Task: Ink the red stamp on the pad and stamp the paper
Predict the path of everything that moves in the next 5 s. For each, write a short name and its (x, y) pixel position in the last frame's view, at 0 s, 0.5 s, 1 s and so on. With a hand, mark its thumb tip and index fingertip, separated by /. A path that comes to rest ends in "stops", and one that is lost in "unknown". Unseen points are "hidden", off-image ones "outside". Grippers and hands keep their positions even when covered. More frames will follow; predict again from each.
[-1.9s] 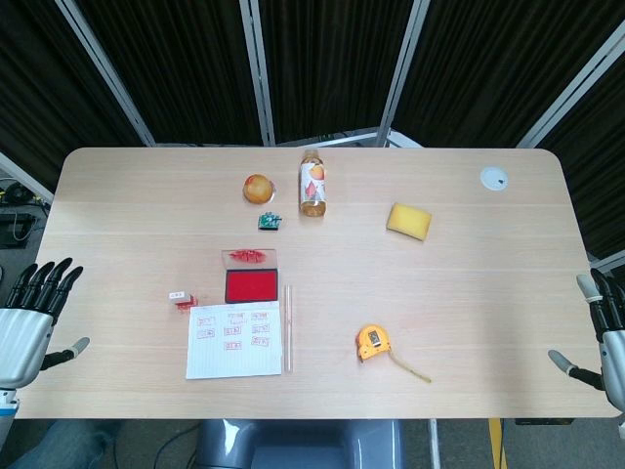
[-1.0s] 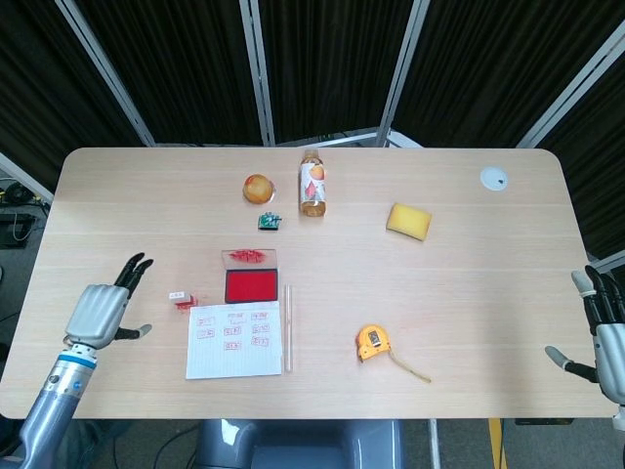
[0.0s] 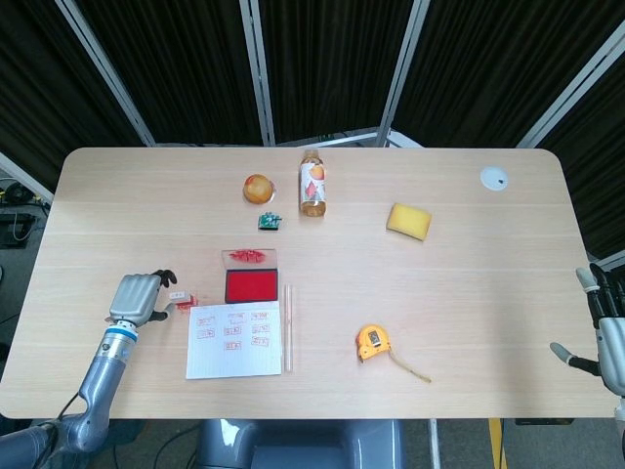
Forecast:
small white and red stamp: (182, 299) (182, 299) (182, 299) (182, 299) (182, 298) (196, 293) (230, 281) (240, 285) stops
left robot hand: (173, 305)/(176, 282) (177, 303)/(179, 284) (178, 302)/(179, 286) (180, 300)/(179, 289) (181, 299)/(180, 290) (196, 295)/(194, 284) (229, 285)/(230, 274) (240, 288)/(241, 277) (244, 290)/(245, 279) stops
right robot hand: (552, 344)/(578, 270) (552, 343)/(578, 269) (552, 342)/(578, 268) (553, 342)/(579, 268) (553, 342)/(580, 268) (554, 341)/(582, 267) (562, 336)/(594, 263) (571, 334)/(606, 261) (576, 332)/(613, 260) (577, 332)/(615, 260) (578, 332)/(620, 260)

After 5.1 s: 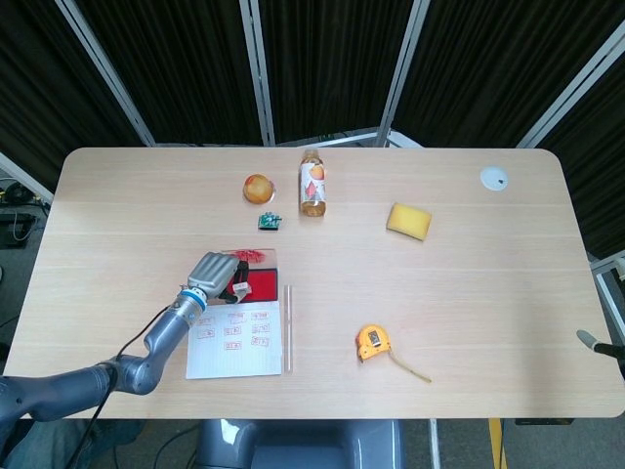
small white and red stamp: (242, 289) (241, 289) (240, 288) (237, 294) (207, 327) (198, 345) stops
left robot hand: (244, 292)/(244, 281) (244, 292)/(243, 281) (242, 291)/(241, 281) (239, 297)/(238, 285) (207, 331)/(209, 319) (197, 349)/(199, 337) (197, 349)/(199, 337) (200, 348)/(201, 336) stops

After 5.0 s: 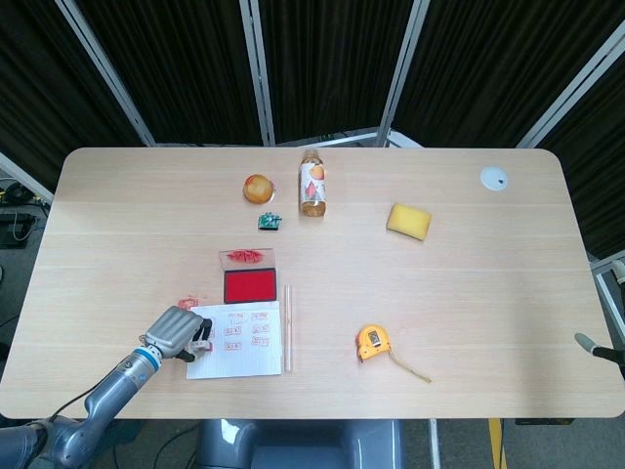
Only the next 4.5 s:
small white and red stamp: (200, 346) (199, 338) (197, 322) (167, 300) (167, 298) (166, 301) stops
left robot hand: (203, 351)/(204, 339) (201, 343)/(203, 331) (197, 327)/(198, 316) (169, 304)/(168, 292) (169, 301)/(167, 290) (168, 304)/(167, 293) (168, 308)/(167, 296) (165, 311)/(166, 295) (151, 312)/(152, 281) (132, 314)/(135, 265)
right robot hand: (576, 335)/(615, 262) (575, 336)/(612, 263) (572, 337)/(608, 264) (571, 338)/(607, 265) (571, 338)/(605, 265) (571, 338)/(605, 265) (571, 338)/(605, 265) (571, 339)/(603, 266) (565, 341)/(598, 266) (560, 343)/(593, 265)

